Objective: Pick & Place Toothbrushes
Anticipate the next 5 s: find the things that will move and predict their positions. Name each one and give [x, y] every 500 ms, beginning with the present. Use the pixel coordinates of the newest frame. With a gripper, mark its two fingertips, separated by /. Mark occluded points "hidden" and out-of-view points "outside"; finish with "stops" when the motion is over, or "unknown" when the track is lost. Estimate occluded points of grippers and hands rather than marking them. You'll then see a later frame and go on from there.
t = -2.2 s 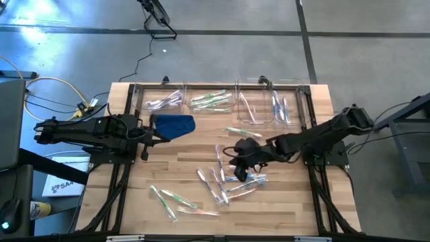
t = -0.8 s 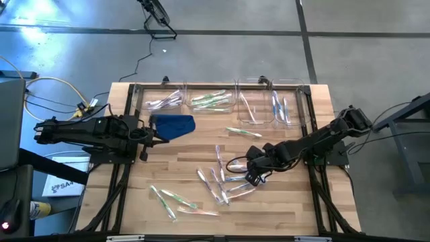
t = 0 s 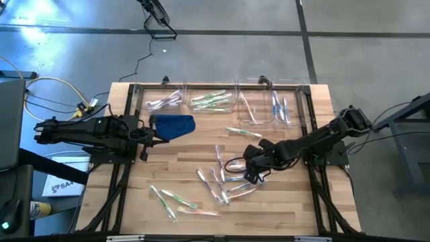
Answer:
wrapped red toothbrush: [247, 167] [247, 167] [247, 167] [247, 167] [249, 165] [252, 160] [257, 148] [260, 136] [258, 117] [256, 101] [254, 98]
robot's right gripper: [248, 165]/[250, 159] [250, 169]/[253, 162] [251, 167]/[253, 160] [250, 166]/[251, 161] [251, 164]/[251, 163] [252, 162]/[252, 161] [250, 153]/[251, 152] [251, 149]/[251, 148] [248, 120]/[249, 119] [255, 100]/[256, 100] [256, 100]/[257, 100]

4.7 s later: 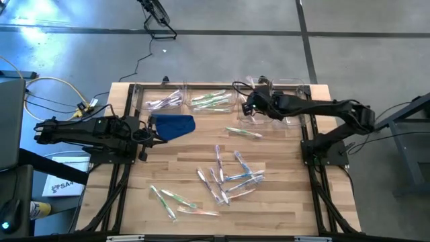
wrapped red toothbrush: [255, 95] [254, 100] [253, 105] stops
robot's right gripper: [256, 99]/[257, 98] [255, 102]/[256, 102] [253, 104]/[257, 103] [250, 106]/[255, 104] [250, 108]/[250, 108] [245, 125]/[245, 125] [244, 143]/[244, 143] [244, 155]/[244, 155] [244, 166]/[244, 166] [245, 174]/[245, 174] [245, 178]/[246, 172]

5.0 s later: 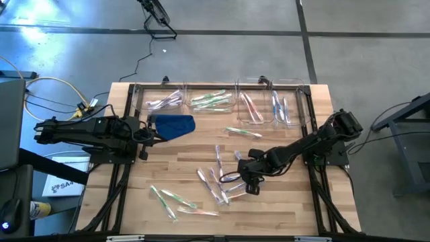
wrapped blue toothbrush: [244, 175] [244, 175] [243, 175] [243, 174] [242, 166] [243, 151] [246, 134] [257, 112] [275, 95] [281, 102] [281, 107]
robot's right gripper: [245, 178]/[246, 172] [246, 178]/[246, 172] [245, 176]/[246, 170] [245, 174]/[245, 172] [244, 171]/[245, 170] [242, 154]/[242, 153] [246, 137]/[247, 136] [256, 110]/[257, 109] [278, 96]/[279, 96] [280, 99]/[281, 99] [283, 103]/[284, 103]

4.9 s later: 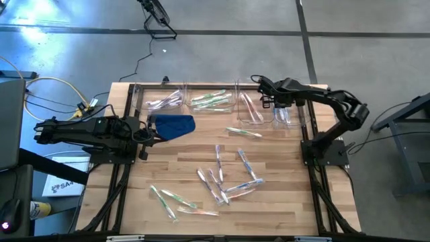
robot's right gripper: [284, 103]/[284, 103] [282, 104]/[286, 103] [283, 102]/[283, 102] [260, 124]/[260, 124] [243, 135]/[243, 135] [235, 142]/[235, 142] [233, 141]/[233, 141] [232, 151]/[232, 151] [236, 143]/[236, 143] [256, 134]/[256, 134] [260, 135]/[260, 135]

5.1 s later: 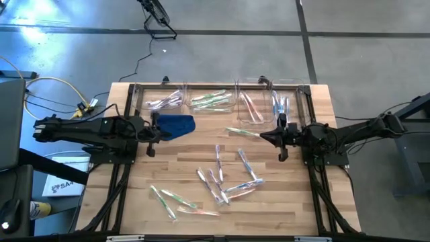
robot's left gripper: [173, 135]/[173, 135] [180, 135]/[180, 135] [184, 134]/[184, 134] [193, 142]/[193, 142] [205, 146]/[205, 146] [214, 139]/[214, 139] [217, 142]/[217, 142] [217, 144]/[217, 144] [220, 149]/[213, 152] [220, 153]/[214, 155] [215, 159]/[209, 162]

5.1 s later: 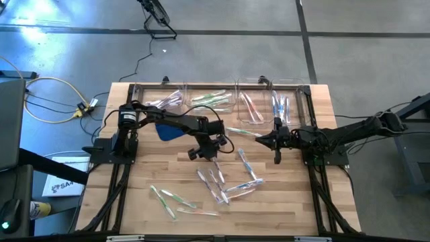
wrapped purple toothbrush: [217, 165] [216, 166] [216, 166] [218, 151] [218, 136] [210, 131] [192, 116] [174, 100] [157, 85] [158, 84] [160, 87]
robot's left gripper: [215, 159]/[208, 162] [211, 160]/[210, 161] [212, 160]/[212, 160] [213, 146]/[213, 146] [212, 133]/[212, 133] [202, 128]/[202, 128] [186, 115]/[186, 115] [170, 100]/[170, 100] [151, 87]/[151, 88] stops

